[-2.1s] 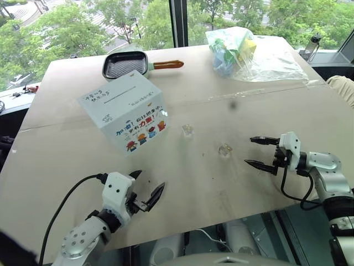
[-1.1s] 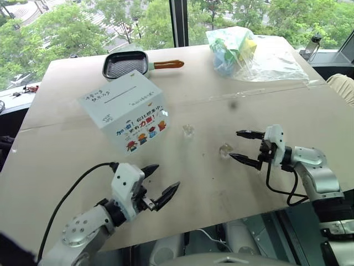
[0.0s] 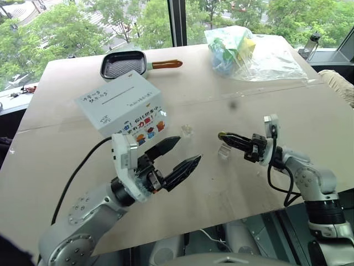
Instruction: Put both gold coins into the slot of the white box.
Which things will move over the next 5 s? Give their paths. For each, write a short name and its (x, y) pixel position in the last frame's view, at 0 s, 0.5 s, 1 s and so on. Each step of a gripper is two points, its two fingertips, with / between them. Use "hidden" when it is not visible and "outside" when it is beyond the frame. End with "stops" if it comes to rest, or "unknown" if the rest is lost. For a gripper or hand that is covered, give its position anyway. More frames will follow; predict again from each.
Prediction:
gold coin: (222, 136) (206, 135) (202, 140) (200, 142) (182, 129) (142, 99) (106, 88) (110, 94) (111, 93) (111, 91) hidden
left gripper: (180, 137)/(201, 155) (199, 130)/(207, 137) (201, 130)/(205, 134) (199, 132)/(201, 133) (182, 119)/(184, 121) (143, 89)/(144, 91) (109, 79)/(110, 81) (112, 86)/(114, 87) (113, 85)/(114, 86) (113, 84)/(114, 85) (112, 86)/(120, 94)
right gripper: (221, 135)/(220, 137) (206, 135)/(206, 137) (204, 139)/(203, 142) (201, 138)/(199, 144) (201, 129)/(198, 141) (200, 113)/(195, 131) (187, 99)/(181, 121) (188, 101)/(180, 123) (188, 103)/(180, 123) (186, 96)/(179, 117) (187, 95)/(179, 116)

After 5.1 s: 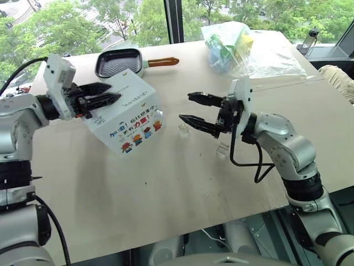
gold coin: (185, 129) (181, 129) (178, 128) (176, 122) (167, 98) (160, 89) (158, 88) (153, 91) (134, 94) (115, 96) (100, 98)
left gripper: (111, 86)/(121, 95) (120, 110)/(133, 126) (129, 132)/(142, 151) (132, 130)/(146, 145) (137, 104)/(149, 106) (153, 91)/(159, 92) (156, 91)/(160, 93) (153, 91)/(155, 94) (134, 94)/(136, 96) (115, 96)/(117, 98) (100, 98)/(101, 100)
right gripper: (188, 95)/(179, 115) (184, 109)/(175, 126) (181, 120)/(174, 131) (176, 118)/(175, 121) (168, 94)/(166, 96) (161, 83)/(160, 86) (157, 86)/(154, 88) (157, 88)/(153, 90) (160, 85)/(153, 96) (164, 82)/(153, 102) (166, 81)/(152, 107)

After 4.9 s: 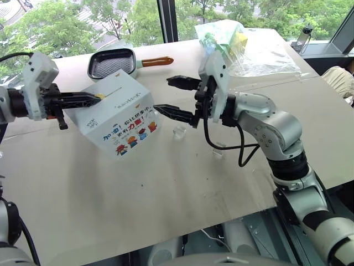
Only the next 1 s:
left gripper: (100, 98)/(101, 100) (113, 93)/(122, 107) (127, 89)/(142, 115)
right gripper: (166, 80)/(153, 106) (193, 99)/(182, 122) (220, 117)/(212, 138)

